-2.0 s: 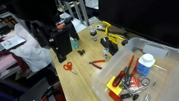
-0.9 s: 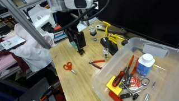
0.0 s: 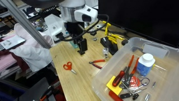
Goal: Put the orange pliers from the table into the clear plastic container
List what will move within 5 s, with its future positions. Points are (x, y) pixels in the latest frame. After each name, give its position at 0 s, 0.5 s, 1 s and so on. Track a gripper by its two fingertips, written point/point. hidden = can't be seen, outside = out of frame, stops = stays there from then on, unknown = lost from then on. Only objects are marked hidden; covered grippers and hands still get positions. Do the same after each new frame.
gripper: (83, 53)/(76, 44) (86, 58)/(82, 49) (86, 57)/(82, 48) (87, 62)/(88, 52) (88, 64)/(91, 55) (88, 65)/(92, 56) (91, 68)/(96, 60) (92, 69)/(98, 60) (95, 65)/(98, 61) (96, 65)/(99, 61) (98, 63)/(100, 59)

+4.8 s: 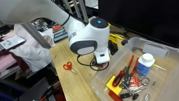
small orange-handled pliers: (99, 63) (96, 56) (101, 53) (107, 50) (116, 50) (129, 61) (134, 75) (132, 81) stops
gripper: (98, 65)/(100, 61) (94, 58)/(95, 53) (89, 55)/(90, 50) (95, 49)/(96, 44) (112, 55)/(115, 48) (123, 59)/(129, 52) (127, 75)/(135, 70) (125, 79)/(132, 74) (120, 79)/(134, 71) (119, 77)/(133, 69) (117, 64)/(130, 53)

